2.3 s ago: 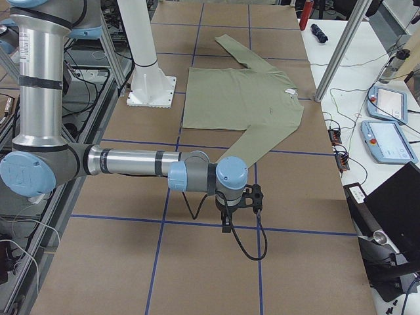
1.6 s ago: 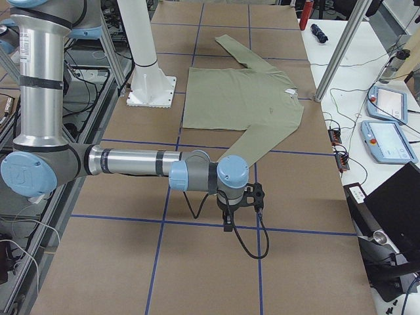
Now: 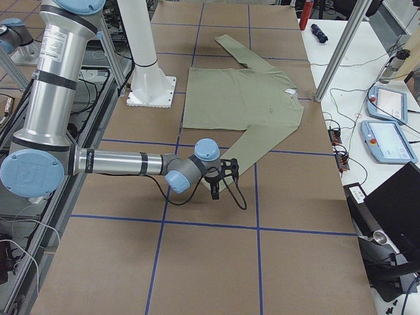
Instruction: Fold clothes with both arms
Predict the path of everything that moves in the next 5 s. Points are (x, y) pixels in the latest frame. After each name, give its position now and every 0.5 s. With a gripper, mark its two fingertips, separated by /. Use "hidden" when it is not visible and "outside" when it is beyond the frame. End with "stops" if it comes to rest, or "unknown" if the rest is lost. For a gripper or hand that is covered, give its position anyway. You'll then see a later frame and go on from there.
robot's right gripper: (216, 178)/(217, 197) (212, 173)/(212, 190) (209, 174)/(209, 191) (208, 177)/(208, 193) (208, 180)/(207, 193) (207, 183)/(207, 189) (207, 180)/(207, 180) (215, 168)/(215, 169) (239, 138)/(239, 139) (261, 96)/(261, 96) (264, 66)/(265, 67)

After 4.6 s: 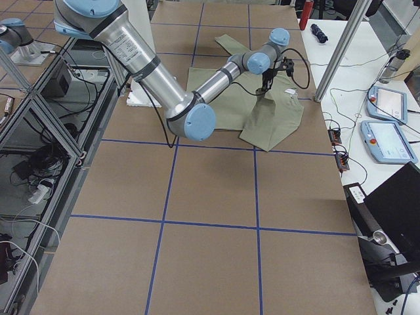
robot's left gripper: outside outside outside outside outside outside outside (241, 3)/(240, 8) (232, 20)/(232, 23) (224, 32)/(226, 36) (221, 33)/(223, 38)
robot's right gripper: (263, 91)/(263, 91) (264, 65)/(264, 65) (254, 61)/(254, 61) (245, 57)/(245, 57) (244, 62)/(244, 62) (238, 56)/(240, 59) (237, 51)/(240, 61) (241, 58)/(242, 67) (244, 80)/(245, 90) (243, 108)/(246, 120) (241, 126)/(246, 140)

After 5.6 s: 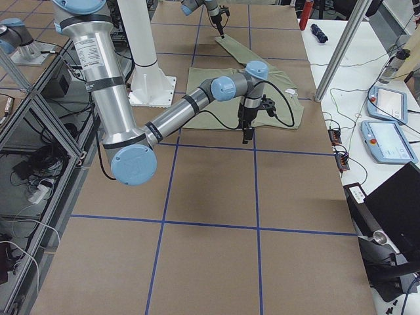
robot's left gripper: (221, 33)/(223, 39) (221, 34)/(222, 40) (220, 34)/(222, 40) (221, 36)/(222, 41) (221, 38)/(222, 40) (221, 39)/(221, 40) (220, 41)/(220, 41) (234, 45)/(234, 45) (260, 39)/(260, 40) (269, 49)/(269, 49) (247, 79)/(247, 79)
robot's right gripper: (240, 129)/(245, 143) (240, 130)/(244, 143) (240, 129)/(245, 143) (241, 128)/(245, 142) (241, 128)/(245, 142) (241, 128)/(246, 142) (241, 131)/(246, 145) (237, 142)/(242, 158) (234, 150)/(238, 166) (232, 153)/(235, 170) (232, 154)/(235, 171)

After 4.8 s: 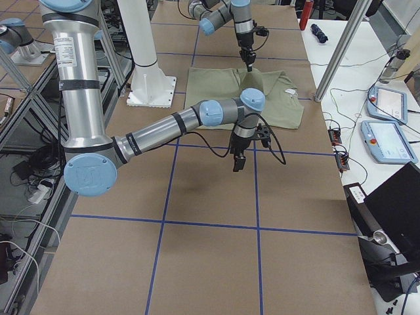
robot's left gripper: (250, 72)/(250, 72) (245, 88)/(245, 88) (224, 105)/(227, 106) (222, 96)/(228, 101) (218, 70)/(221, 76) (213, 54)/(214, 60) (210, 46)/(210, 52) (209, 44)/(209, 49) stops
robot's right gripper: (232, 154)/(235, 171) (232, 154)/(235, 171) (234, 154)/(238, 171) (235, 152)/(239, 169) (235, 142)/(237, 159) (223, 131)/(222, 146) (202, 118)/(199, 131) (190, 119)/(187, 131) (188, 121)/(185, 132) (187, 125)/(186, 130) (186, 126)/(186, 127)

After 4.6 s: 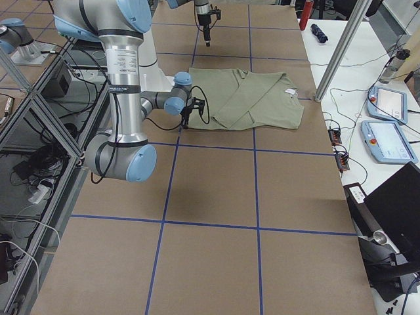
robot's left gripper: (209, 42)/(208, 47) (209, 43)/(208, 48) (199, 53)/(200, 59) (191, 66)/(192, 73) (192, 68)/(193, 75) (192, 70)/(193, 74) (192, 71)/(192, 72) (189, 63)/(189, 63) (179, 55)/(179, 55) (182, 52)/(182, 52) (208, 41)/(208, 42)
robot's right gripper: (187, 125)/(186, 129) (186, 126)/(186, 126) (187, 120)/(187, 120) (188, 116)/(188, 117) (188, 116)/(188, 117) (188, 116)/(188, 117) (189, 116)/(189, 117) (185, 114)/(185, 115) (171, 107)/(170, 108) (181, 104)/(181, 104) (213, 101)/(213, 101)

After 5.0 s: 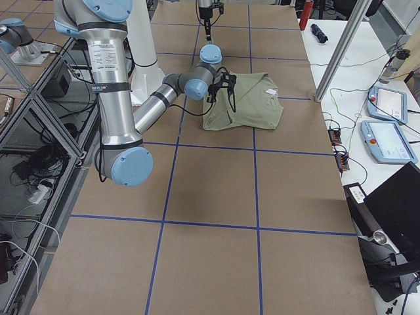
olive green long-sleeve shirt: (241, 100) (246, 99) (249, 98) stops
robot's left gripper: (208, 42)/(208, 42) (231, 45)/(232, 46) (247, 57)/(247, 57) (258, 63)/(258, 64) (261, 66)/(261, 66) (262, 66)/(262, 66) (262, 66)/(262, 66) (261, 63)/(263, 68) (259, 58)/(263, 64) (257, 53)/(260, 59) (256, 52)/(260, 58)
robot's right gripper: (213, 101)/(212, 101) (252, 102)/(252, 103) (267, 115)/(267, 115) (267, 120)/(266, 120) (266, 121)/(266, 121) (267, 122)/(267, 122) (268, 122)/(268, 123) (268, 119)/(266, 126) (255, 115)/(252, 128) (230, 118)/(226, 131) (224, 120)/(221, 132)

